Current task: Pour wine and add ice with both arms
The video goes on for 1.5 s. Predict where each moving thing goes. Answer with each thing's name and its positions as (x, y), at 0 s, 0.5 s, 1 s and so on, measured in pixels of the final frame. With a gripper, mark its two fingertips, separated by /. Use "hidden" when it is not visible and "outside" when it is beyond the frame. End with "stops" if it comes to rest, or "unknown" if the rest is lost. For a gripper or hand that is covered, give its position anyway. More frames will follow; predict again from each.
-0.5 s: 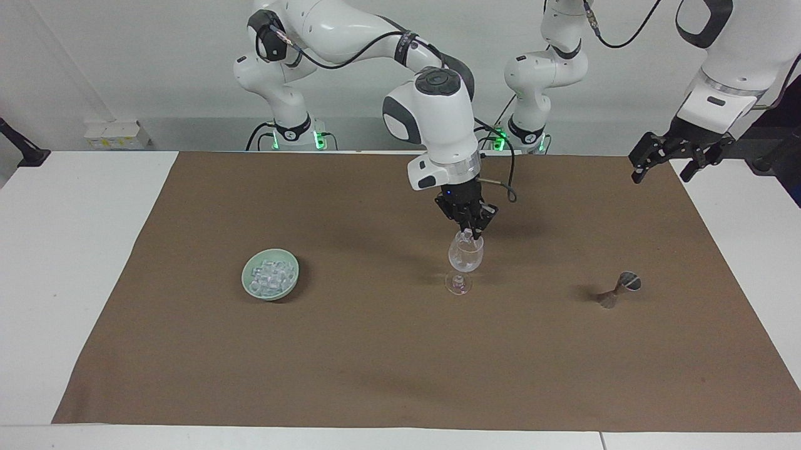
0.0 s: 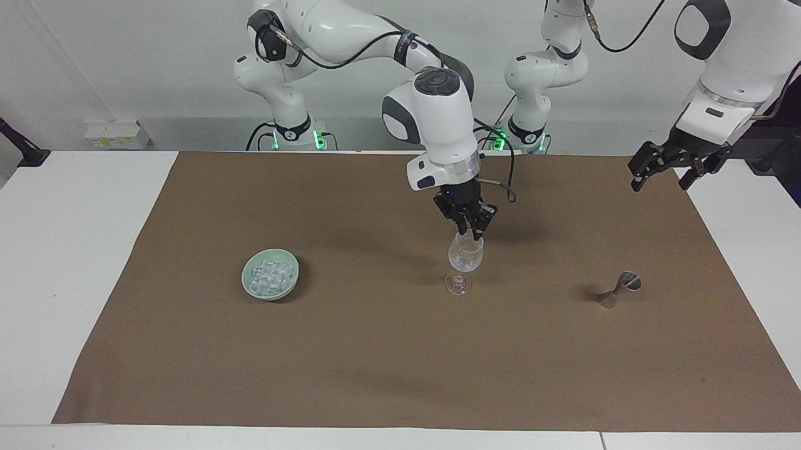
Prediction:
left gripper: (462, 233)/(477, 239) (402, 215)/(437, 225) (313, 191)/(359, 202) (237, 164)/(285, 173)

